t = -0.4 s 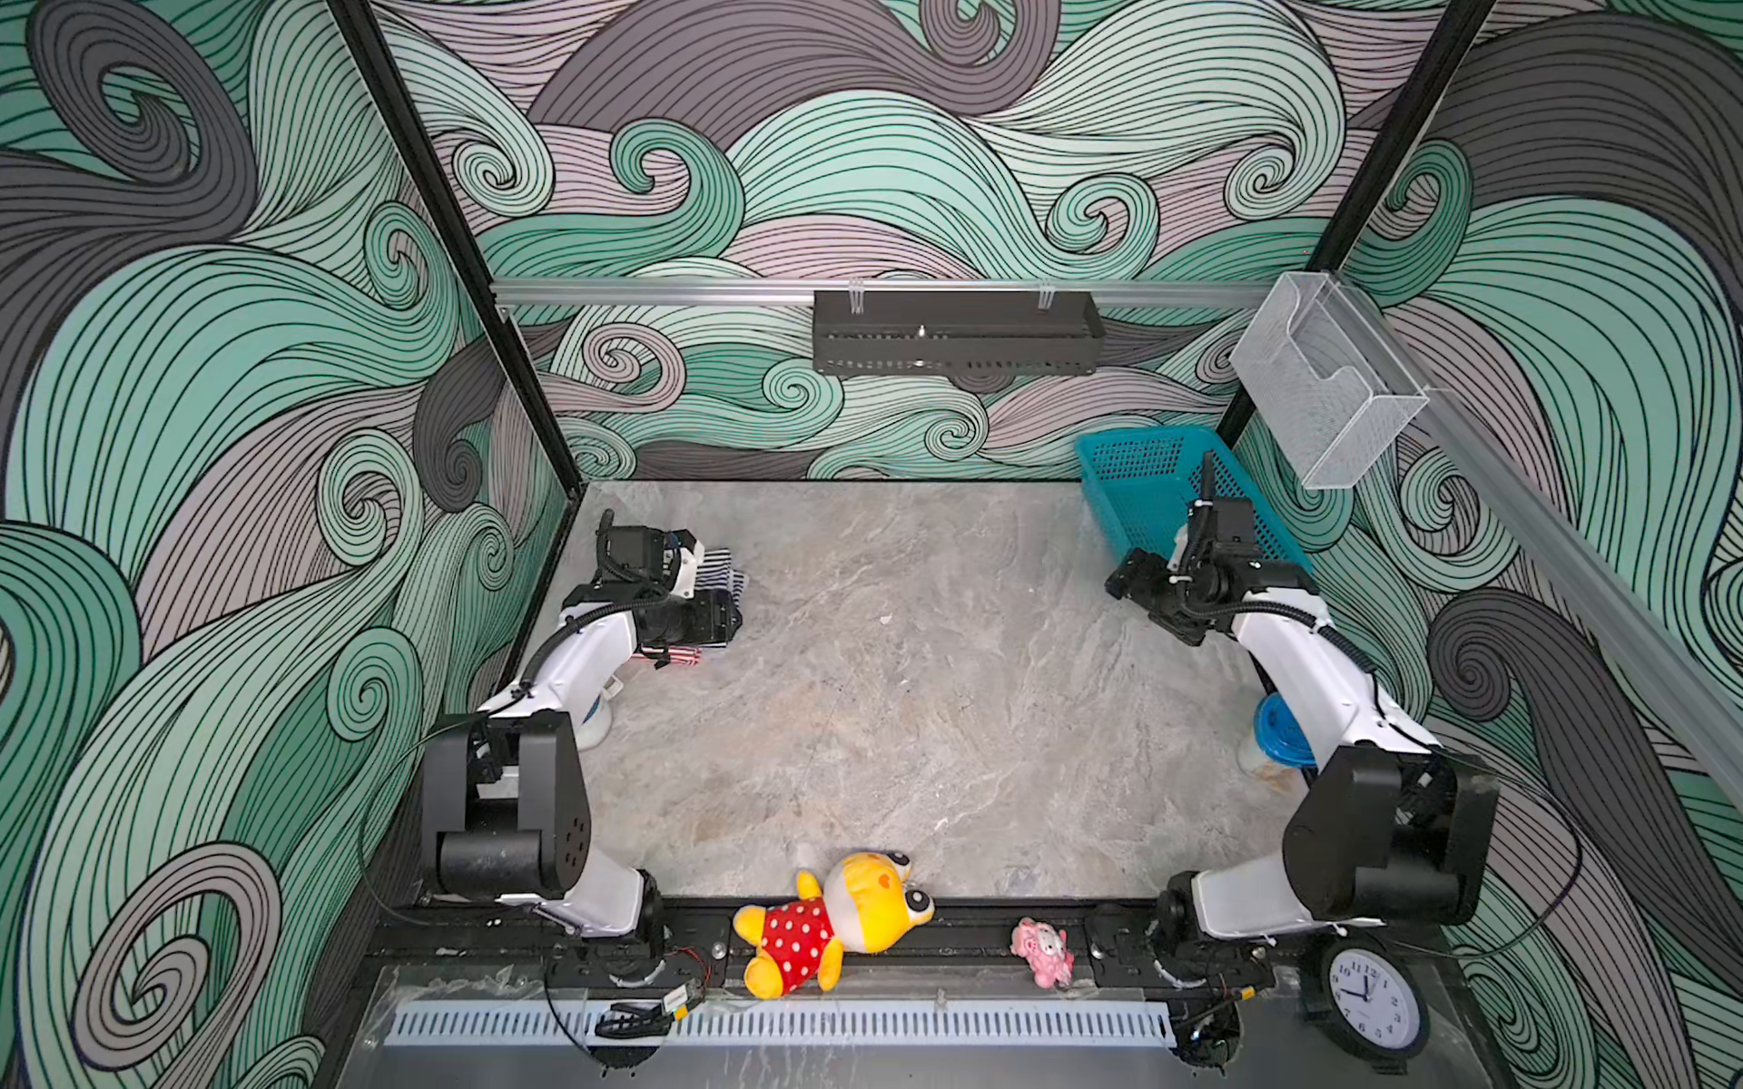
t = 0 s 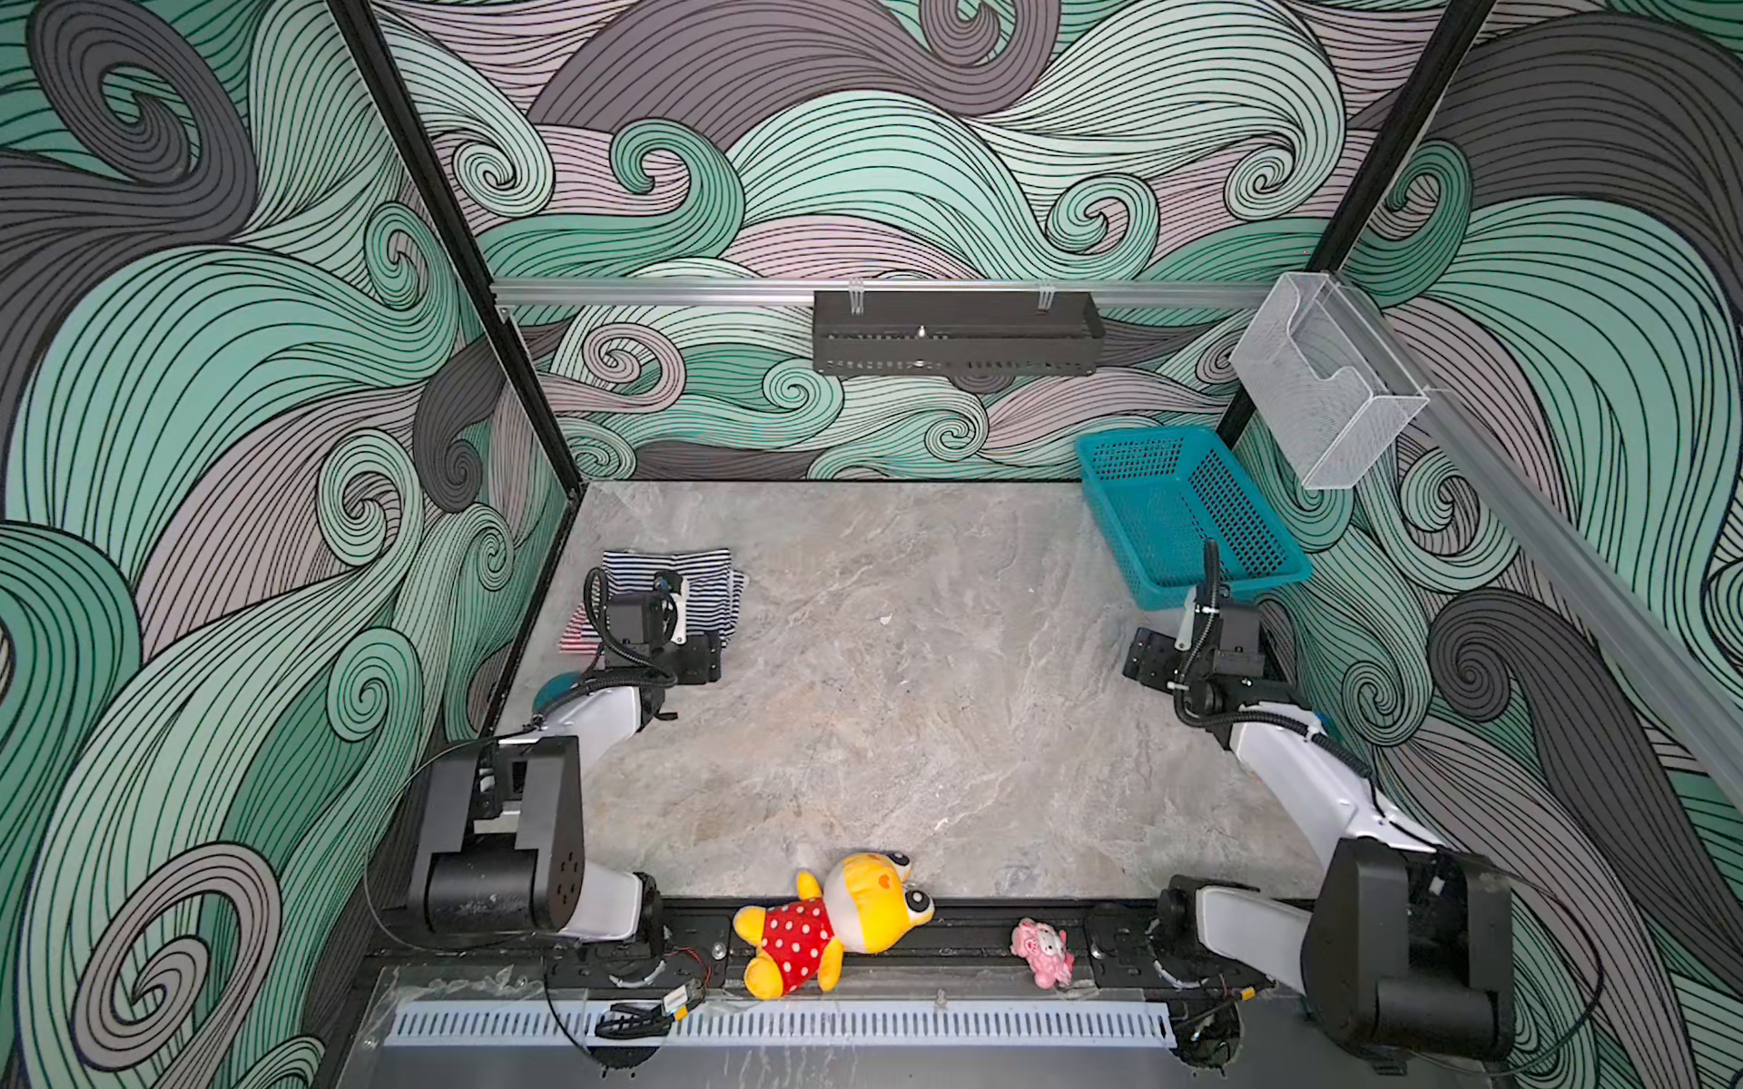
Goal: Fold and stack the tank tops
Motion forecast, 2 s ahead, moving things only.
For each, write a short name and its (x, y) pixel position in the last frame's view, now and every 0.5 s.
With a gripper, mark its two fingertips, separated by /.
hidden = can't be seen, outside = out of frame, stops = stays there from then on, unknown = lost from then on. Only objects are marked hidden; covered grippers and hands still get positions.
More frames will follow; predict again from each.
robot's right gripper: (1131, 646)/(1187, 665) (1115, 633)/(1174, 641) (1112, 625)/(1178, 631) (1096, 635)/(1157, 641) (1077, 617)/(1140, 618)

